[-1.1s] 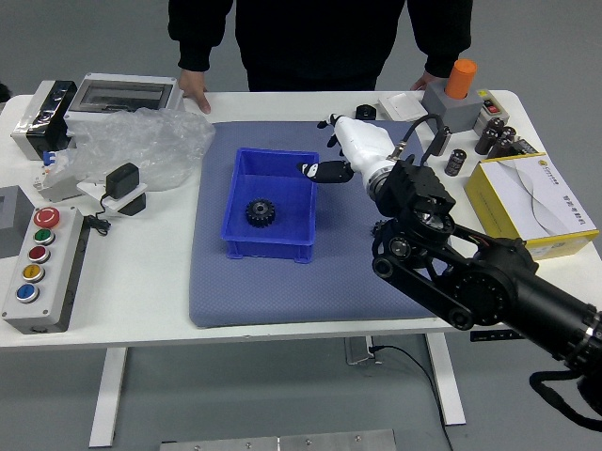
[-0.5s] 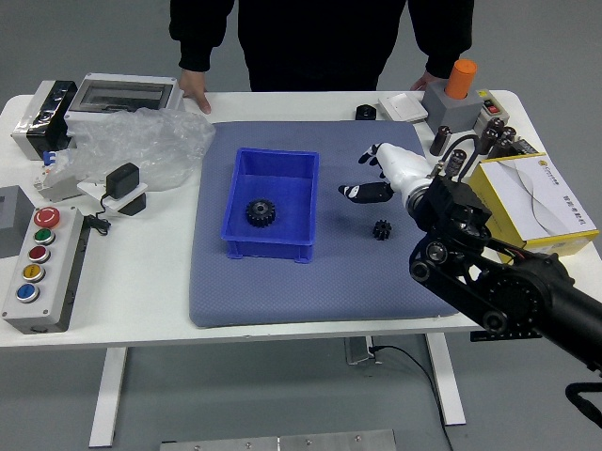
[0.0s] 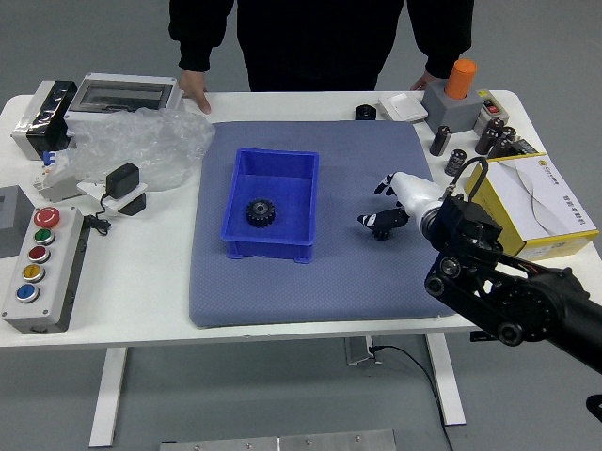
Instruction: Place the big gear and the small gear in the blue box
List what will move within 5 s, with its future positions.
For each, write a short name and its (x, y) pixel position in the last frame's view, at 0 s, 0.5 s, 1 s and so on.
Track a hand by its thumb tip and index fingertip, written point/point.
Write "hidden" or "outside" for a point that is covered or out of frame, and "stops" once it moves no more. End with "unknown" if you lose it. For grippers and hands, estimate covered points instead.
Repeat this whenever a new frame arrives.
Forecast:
small black gear: (382, 230) (382, 230) (382, 230) (383, 228) (384, 226) (382, 211) (366, 176) (320, 157) (274, 167) (276, 224) (277, 237)
white five-fingered robot hand: (358, 219)/(376, 192) (358, 236)/(372, 210) (363, 243)/(373, 220) (375, 238)/(376, 223) (379, 235)/(377, 221) (378, 220)/(375, 206) (362, 188)/(359, 169) (317, 170)/(311, 149) (269, 181)/(265, 159) (254, 184)/(266, 128) (308, 137)/(341, 81)
human hand on the left: (206, 90)/(208, 112) (206, 90)/(208, 112) (206, 90)/(208, 112) (207, 90)/(209, 112) (207, 90)/(209, 112) (207, 90)/(209, 112) (207, 90)/(208, 112) (206, 90)/(208, 112) (207, 90)/(209, 112) (206, 90)/(208, 112) (248, 76)/(236, 95)

